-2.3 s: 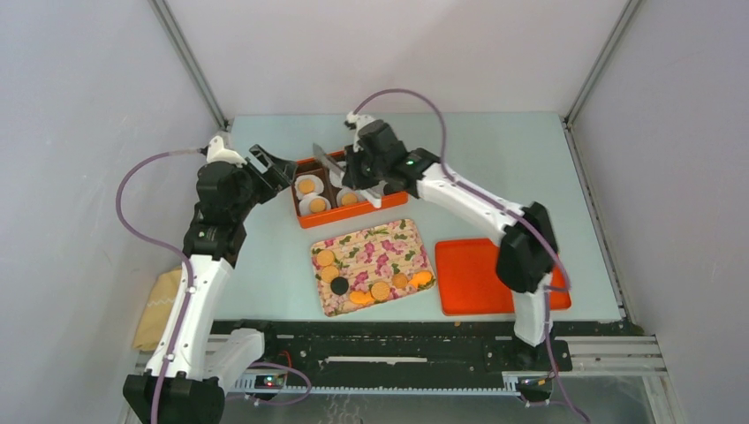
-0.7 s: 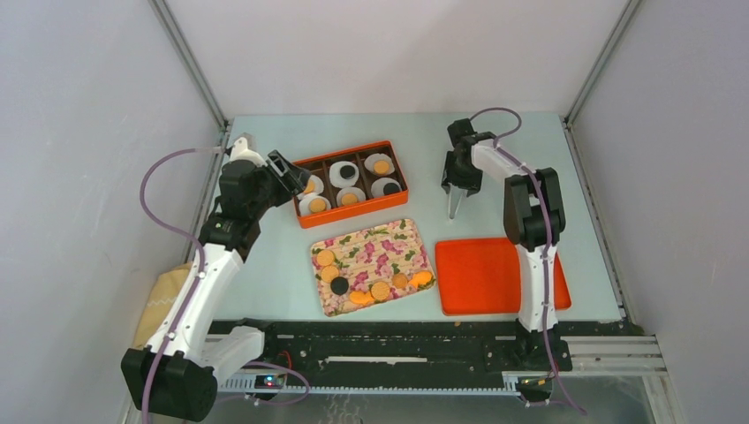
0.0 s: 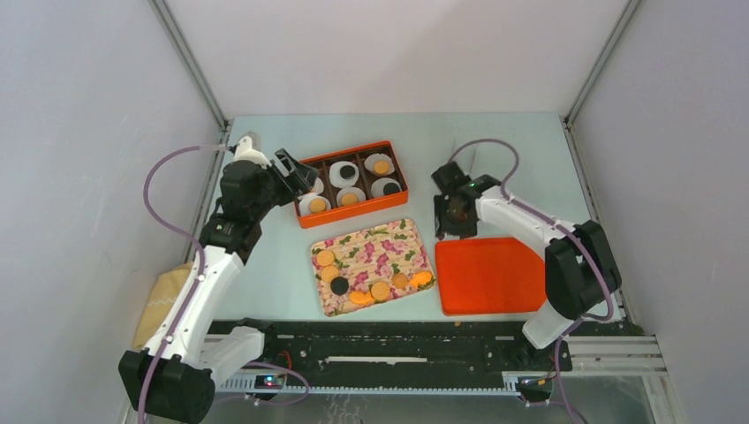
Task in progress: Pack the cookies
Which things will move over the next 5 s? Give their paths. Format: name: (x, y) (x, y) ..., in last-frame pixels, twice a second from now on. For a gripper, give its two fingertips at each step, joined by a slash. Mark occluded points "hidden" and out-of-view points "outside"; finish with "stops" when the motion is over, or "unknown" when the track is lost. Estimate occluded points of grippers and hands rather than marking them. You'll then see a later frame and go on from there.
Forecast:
orange box lid: (502, 275) (502, 275) (503, 275) (504, 273) (496, 258) (455, 211) (429, 201) (404, 198) (403, 200) (406, 188) (395, 180)
robot's left gripper: (295, 180)/(316, 170) (293, 182)/(314, 173) (293, 183)/(314, 175) (297, 185)/(316, 177) (317, 185)/(334, 177) (352, 170)/(368, 163) (372, 180)/(387, 174) (385, 187)/(399, 182) (398, 204)/(399, 203) (395, 189)/(397, 188) (384, 173)/(386, 173)
robot's right gripper: (441, 238)/(459, 237) (428, 257)/(441, 256) (436, 257)/(440, 257) (437, 258)/(437, 258) (433, 244)/(433, 244) (408, 224)/(408, 224) (388, 232)/(388, 232) (372, 244)/(372, 244) (368, 252)/(368, 252) (372, 247)/(384, 228) (381, 238)/(394, 221)

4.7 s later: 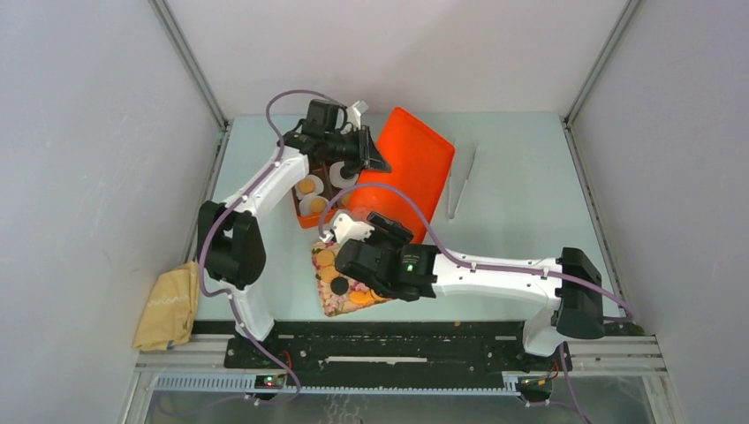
orange box lid: (400, 176) (391, 184) (383, 175) (377, 180) (385, 151) (383, 128) (362, 142) (345, 166) (346, 170) stops
robot's left gripper: (389, 170)/(391, 170) (381, 173)/(383, 172) (373, 165)/(375, 164) (366, 171)/(368, 170) (356, 106)/(372, 100) (298, 118)/(299, 118) (296, 144)/(296, 144) (303, 182)/(303, 182) (304, 193)/(304, 193) (305, 199)/(305, 199) (310, 205)/(310, 205)
robot's right gripper: (382, 240)/(395, 222) (370, 245)/(383, 229) (375, 235)/(386, 221) (383, 218)/(385, 216) (402, 192)/(405, 191) (421, 117)/(424, 117) (388, 157)/(389, 159) (376, 158)/(377, 160) (377, 160)/(377, 162) (381, 164)/(381, 167) (385, 166)/(385, 168)

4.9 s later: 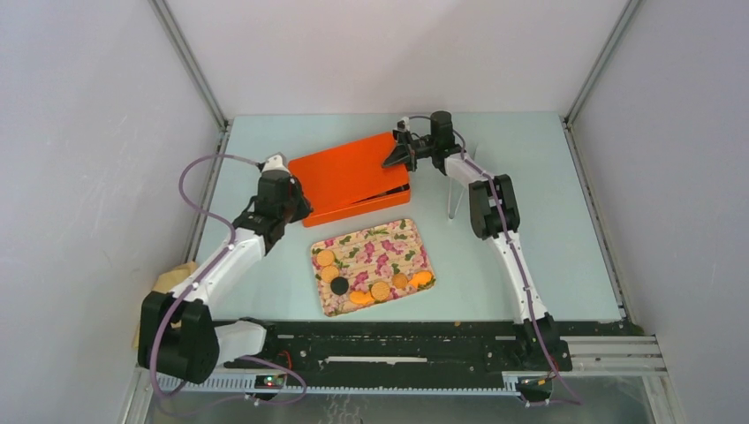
orange box lid: (349, 175) (356, 171) (357, 171) (360, 170) (365, 168) stops
orange cookie box with compartments: (351, 183) (357, 179) (357, 179) (360, 178) (365, 176) stops
robot's left gripper: (309, 203)/(309, 203) (318, 219)/(318, 219) (328, 181)/(328, 181) (338, 178)/(338, 178) (343, 177)/(343, 177) (349, 177)/(349, 177) (293, 170)/(293, 170) (307, 202)/(307, 202) (313, 188)/(313, 188) (318, 166)/(318, 166) (350, 186)/(350, 186)
robot's right gripper: (384, 166)/(384, 168) (390, 166)/(390, 168) (390, 166)/(391, 169) (394, 165)/(395, 168) (409, 146)/(415, 161) (428, 150)/(435, 157) (435, 158)/(435, 158) (424, 173)/(424, 173) (434, 184)/(434, 184) (439, 147)/(439, 147) (418, 143)/(418, 143)

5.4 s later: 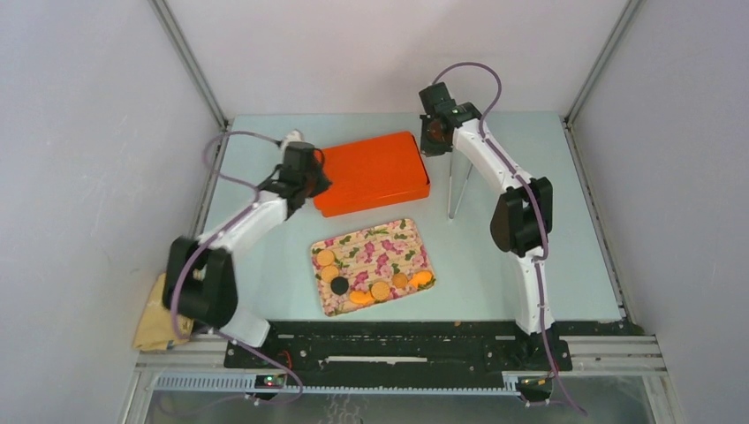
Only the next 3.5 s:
orange box lid: (367, 170) (367, 170) (366, 170) (377, 170) (382, 171) (387, 172) stops
orange cookie box with compartments: (370, 175) (370, 175) (369, 176) (377, 176) (382, 176) (387, 177) stops
robot's left gripper: (326, 180)/(326, 180) (287, 204)/(287, 204) (306, 187)/(306, 187) (317, 182)/(317, 182) (329, 184)/(329, 184) (330, 184)/(330, 184) (324, 178)/(324, 178) (318, 167)/(318, 167)
robot's right gripper: (430, 154)/(430, 154) (445, 163)/(445, 163) (425, 176)/(425, 176) (430, 182)/(430, 182) (438, 143)/(438, 143) (437, 180)/(437, 180) (431, 175)/(431, 175) (426, 149)/(426, 149)

